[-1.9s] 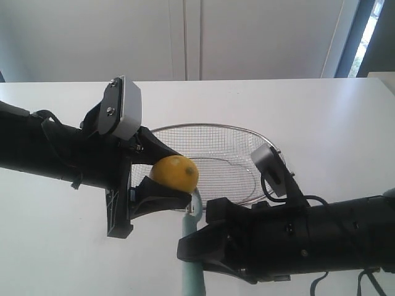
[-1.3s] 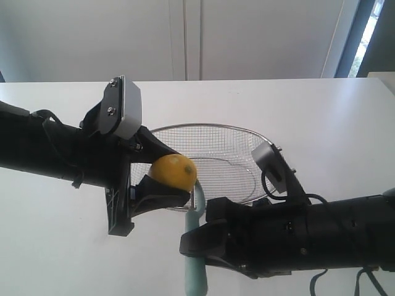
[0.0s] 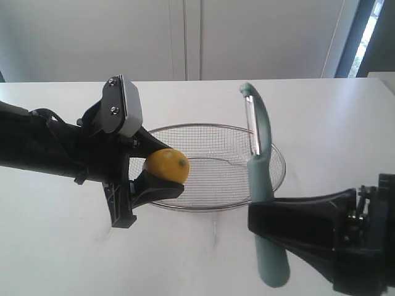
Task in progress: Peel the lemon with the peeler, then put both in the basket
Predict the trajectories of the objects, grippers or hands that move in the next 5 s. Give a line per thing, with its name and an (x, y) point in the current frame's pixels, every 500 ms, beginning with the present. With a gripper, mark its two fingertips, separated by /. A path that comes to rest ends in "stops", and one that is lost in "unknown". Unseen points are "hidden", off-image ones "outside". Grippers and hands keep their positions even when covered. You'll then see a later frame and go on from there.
yellow lemon: (166, 167) (166, 167) (167, 168) (173, 171) (175, 172) (176, 168) (176, 168) (175, 168) (175, 167) (175, 167) (156, 157)
teal peeler: (263, 186) (310, 215) (285, 229) (219, 225) (196, 240) (198, 241) (196, 237) (199, 222) (206, 202) (241, 160) (273, 127)
robot's left gripper: (172, 155)/(184, 191) (172, 155)/(184, 191) (172, 156)/(184, 191) (178, 159)/(189, 196) (182, 161)/(192, 199) (183, 158)/(194, 195) (184, 158)/(194, 194) (183, 157)/(194, 194) (182, 157)/(194, 193) (182, 157)/(194, 193) (180, 147)/(192, 184)
robot's right gripper: (247, 215)/(260, 211) (292, 237)/(307, 240) (269, 242)/(285, 248) (203, 240)/(217, 244) (179, 255)/(193, 258) (183, 252)/(196, 257) (179, 251)/(193, 258) (180, 237)/(193, 243) (188, 215)/(201, 223) (203, 178)/(214, 184) (257, 165)/(269, 160)

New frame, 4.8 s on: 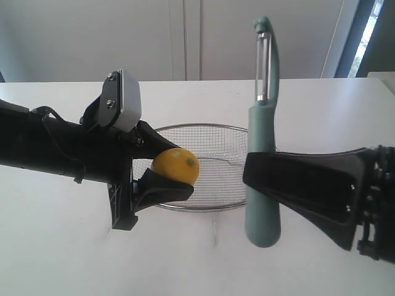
yellow lemon: (175, 167) (129, 142) (86, 137) (71, 137) (75, 132) (79, 127) (80, 126) stops
teal peeler: (263, 133) (288, 118) (320, 113) (313, 120) (275, 129) (237, 139) (225, 152) (219, 167) (213, 181) stops
robot's left gripper: (182, 157)/(194, 193) (147, 117)/(165, 154) (68, 131)/(91, 164) (70, 122)/(96, 153) (73, 121)/(99, 151) (77, 119)/(104, 148) (77, 119)/(104, 148) (77, 119)/(104, 148) (77, 119)/(104, 148) (77, 119)/(104, 148) (78, 117)/(106, 145)
robot's right gripper: (242, 168)/(253, 166) (261, 175)/(274, 166) (286, 149)/(304, 141) (283, 123)/(297, 112) (244, 126)/(256, 116) (224, 151)/(235, 142) (224, 178)/(234, 170) (224, 180)/(234, 171) (216, 189)/(245, 165) (266, 147)/(266, 147) (281, 155)/(281, 155)

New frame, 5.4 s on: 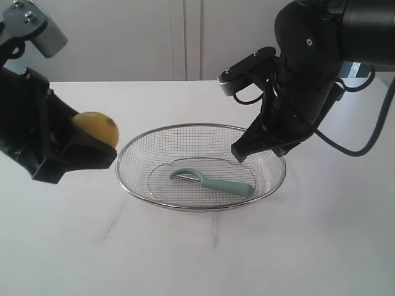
yellow lemon: (91, 133) (135, 116) (140, 135) (145, 152) (149, 158) (154, 165) (157, 168) stops
robot's left gripper: (87, 131)/(114, 156) (127, 117)/(155, 135) (137, 119)/(164, 132) (141, 150)/(166, 163) (142, 157)/(167, 170) (139, 153)/(174, 171) (158, 146)/(159, 146) (158, 136)/(160, 136) (158, 129)/(159, 129) (139, 46)/(142, 47) outside
robot's right gripper: (278, 151)/(278, 151) (271, 146)/(271, 146) (267, 142)/(267, 142) stops

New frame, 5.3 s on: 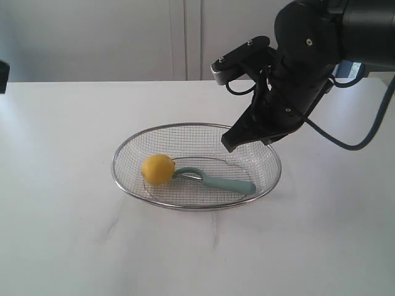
robot's left gripper: (3, 69)/(7, 70) outside outside outside outside stops
robot's right gripper: (264, 140)/(264, 140) (264, 140)/(264, 140) (262, 137)/(262, 137) (260, 135)/(260, 135) (259, 134)/(259, 134) (259, 134)/(259, 134) (258, 130)/(258, 130) outside outside outside outside

